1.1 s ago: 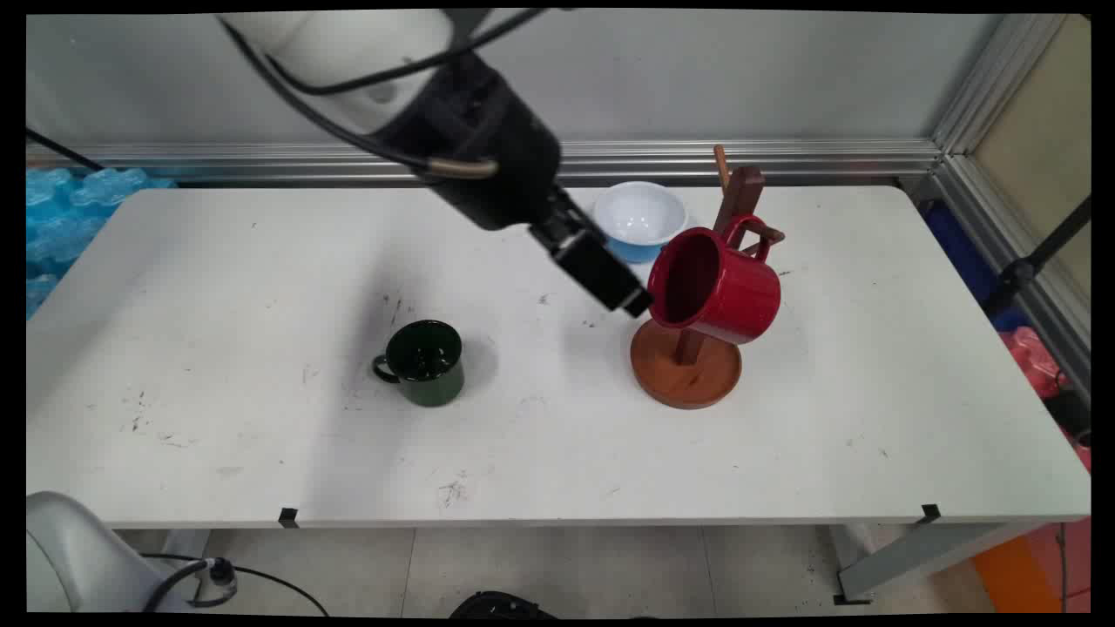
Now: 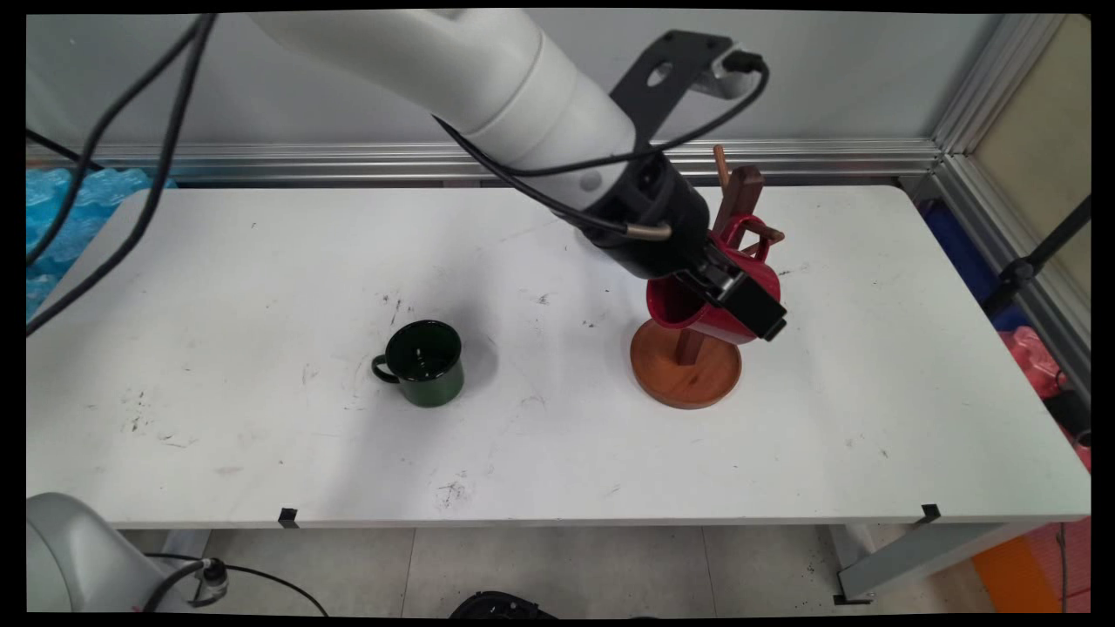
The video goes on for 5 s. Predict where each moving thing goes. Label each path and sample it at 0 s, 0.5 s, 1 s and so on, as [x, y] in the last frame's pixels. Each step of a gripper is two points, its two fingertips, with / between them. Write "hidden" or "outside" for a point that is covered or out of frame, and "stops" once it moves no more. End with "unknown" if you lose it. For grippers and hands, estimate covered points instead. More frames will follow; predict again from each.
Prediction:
red mug: [714, 282] [714, 282] [722, 284] [728, 287] [731, 289] [748, 287] [764, 286] [737, 303] [695, 327] [557, 288] [475, 235]
robot gripper: [775, 331]/[721, 307] [789, 339]/[732, 313] [777, 331]/[741, 316] [768, 329]/[754, 322] [777, 330]/[763, 323] [798, 327]/[783, 320] [820, 325]/[803, 318] [797, 342]/[781, 334] [758, 367]/[744, 357] [598, 324]/[591, 315] [509, 263]/[506, 257]

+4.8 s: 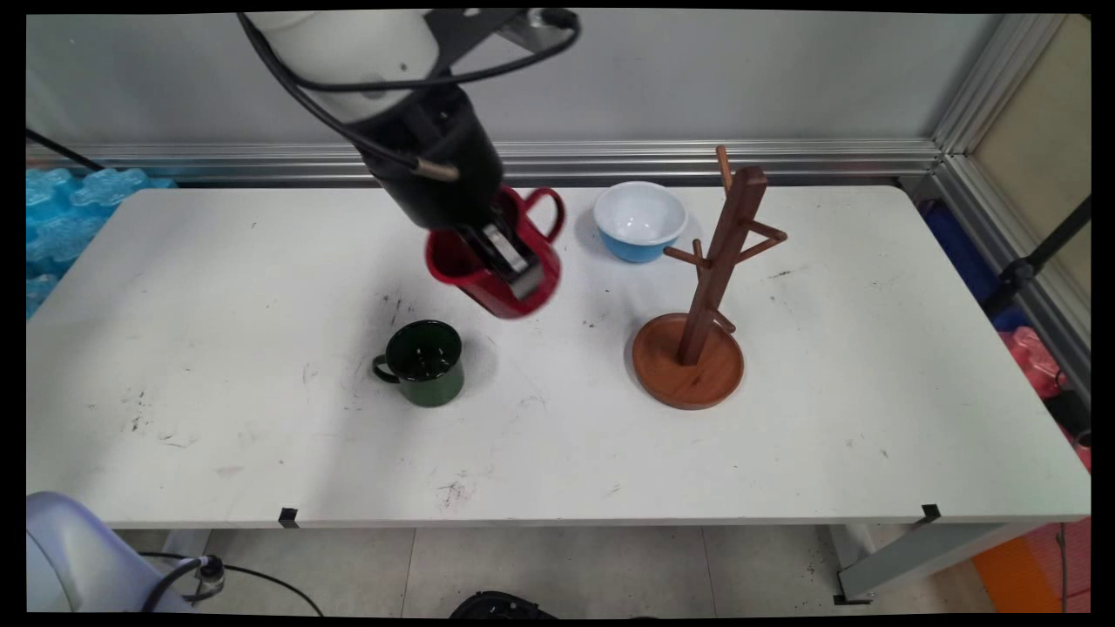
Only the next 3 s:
red mug: [493, 256] [451, 207] [451, 204] [455, 231] [459, 258] [471, 269] [484, 278]
robot gripper: [530, 286]/[526, 279] [483, 233]/[479, 228] [483, 226]/[479, 221] [485, 252]/[481, 246] [487, 277]/[482, 270] [498, 293]/[490, 277] [511, 308]/[498, 281]

